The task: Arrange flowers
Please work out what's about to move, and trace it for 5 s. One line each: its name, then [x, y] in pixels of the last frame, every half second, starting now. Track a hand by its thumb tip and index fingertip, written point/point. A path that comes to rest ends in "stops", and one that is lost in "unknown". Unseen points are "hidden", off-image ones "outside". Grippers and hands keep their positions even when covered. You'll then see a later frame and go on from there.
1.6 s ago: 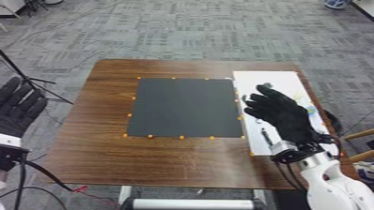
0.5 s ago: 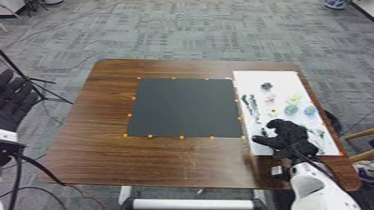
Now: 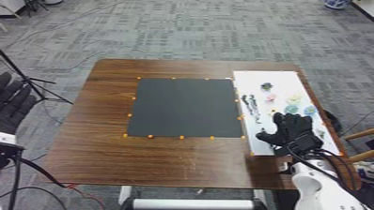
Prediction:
short green leafy stem: [268, 139] [268, 139] [268, 139] [269, 139] hidden hidden hidden hidden hidden [262, 140] [248, 145]
left black-gloved robot hand: [18, 116]/[34, 97] [18, 117]/[35, 98] [19, 117]/[36, 98] [20, 118]/[37, 99] [20, 118]/[37, 100] [15, 119]/[31, 100] [9, 120]/[23, 100] [9, 121]/[24, 102] [11, 122]/[26, 103] stops
right black-gloved robot hand: [257, 136]/[275, 116] [257, 142]/[271, 122] [257, 148]/[266, 129] [262, 147]/[268, 129] [265, 146]/[269, 128] [263, 137]/[268, 123] [259, 132]/[270, 119] [257, 144]/[273, 125] [261, 149]/[269, 130] [263, 146]/[267, 133] [251, 144]/[255, 139]

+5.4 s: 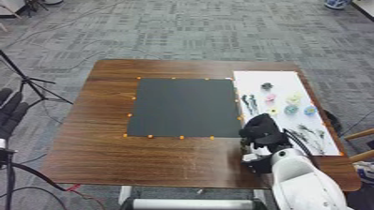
left black-gloved robot hand: [11, 123]/[26, 104] [8, 124]/[22, 104] [10, 122]/[25, 103] [11, 122]/[26, 103] [11, 123]/[26, 104] [11, 123]/[26, 105] [10, 126]/[25, 107] [8, 128]/[23, 109] [14, 129]/[29, 109] [21, 129]/[36, 109] [28, 128]/[44, 109]
right black-gloved robot hand: [241, 134]/[245, 130] [238, 139]/[255, 121] [230, 162]/[241, 140] [235, 159]/[234, 140] [238, 149]/[238, 134] [242, 137]/[245, 127] [218, 124]/[221, 114] [186, 110]/[189, 100] [169, 112]/[169, 100] [155, 117]/[153, 105] [141, 123]/[137, 109]

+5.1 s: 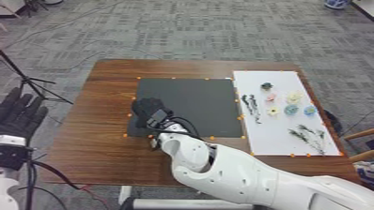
left black-gloved robot hand: [30, 128]/[46, 109] [34, 125]/[51, 104] [36, 123]/[53, 103] [34, 124]/[51, 104] [33, 125]/[49, 105] [28, 124]/[45, 104] [22, 119]/[38, 100] [16, 114]/[32, 95] [12, 114]/[27, 94] [9, 117]/[23, 97] [9, 119]/[23, 99]
right black-gloved robot hand: [138, 124]/[134, 110] [144, 128]/[139, 113] [146, 127]/[141, 112] [148, 127]/[146, 111] [144, 126]/[148, 108] [159, 109]/[171, 92] [198, 91]/[214, 77] [252, 99]/[267, 85] [295, 121]/[311, 103] [314, 130]/[328, 114] [313, 133]/[325, 119]

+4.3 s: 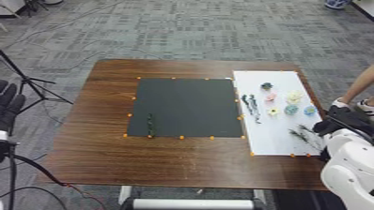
branching green sprig: [309, 139] [308, 139] [307, 139] [307, 138] [305, 136] [304, 133] [270, 129] [229, 125] [187, 120] stops
left black-gloved robot hand: [9, 116]/[23, 96] [9, 118]/[23, 98] [9, 120]/[23, 100] [9, 121]/[24, 102] [10, 122]/[25, 103] [11, 123]/[26, 104] [10, 125]/[25, 106] [9, 126]/[24, 107] stops
right black-gloved robot hand: [314, 129]/[329, 111] [313, 132]/[326, 117] [313, 134]/[323, 122] [312, 136]/[320, 127] [311, 136]/[318, 127] [311, 135]/[317, 128] [276, 130]/[282, 122] [233, 123]/[238, 114] [191, 117]/[195, 107] [183, 117]/[193, 101] [188, 103]/[200, 92]

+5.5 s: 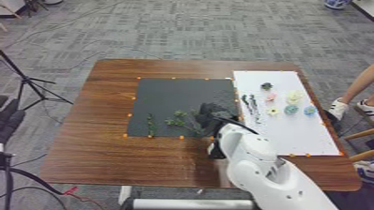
dark green forked stem: [251, 107] [251, 107] [251, 107] [251, 107] [251, 107] [251, 107] [251, 108] [243, 105] [222, 110] [209, 120] [212, 124]
left black-gloved robot hand: [8, 131]/[23, 111] [10, 131]/[26, 112] [13, 131]/[29, 113] [10, 133]/[25, 114] [8, 134]/[23, 115] [10, 134]/[25, 115] [11, 134]/[26, 116] stops
right black-gloved robot hand: [196, 118]/[201, 109] [189, 122]/[194, 113] [182, 126]/[186, 117] [216, 112]/[226, 100] [244, 103]/[257, 89] [250, 112]/[255, 97] [251, 116]/[254, 105] [242, 112]/[246, 105] [224, 117]/[228, 111] [212, 127]/[216, 120] [214, 126]/[222, 119]

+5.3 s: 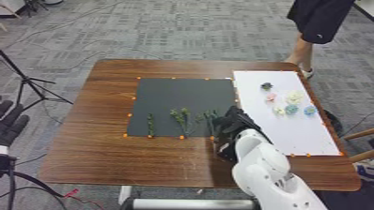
pale yellow flower with dark centre: [279, 111] [279, 111] [279, 111] hidden hidden hidden hidden hidden [193, 102] [144, 112] [130, 126]
left black-gloved robot hand: [12, 135]/[27, 117] [9, 135]/[24, 116] [7, 135]/[22, 116] [8, 134]/[23, 115] [9, 134]/[25, 115] [10, 133]/[26, 115] [11, 133]/[27, 114] [7, 134]/[22, 115] [9, 136]/[24, 117] [16, 137]/[31, 119] [25, 136]/[40, 117]
right black-gloved robot hand: [213, 121]/[227, 113] [240, 121]/[250, 110] [267, 121]/[273, 107] [273, 119]/[276, 105] [271, 115]/[274, 103] [272, 115]/[275, 105] [273, 115]/[276, 106] [252, 103]/[252, 95] [196, 103]/[192, 96] [148, 112]/[141, 106] [132, 127]/[126, 119]

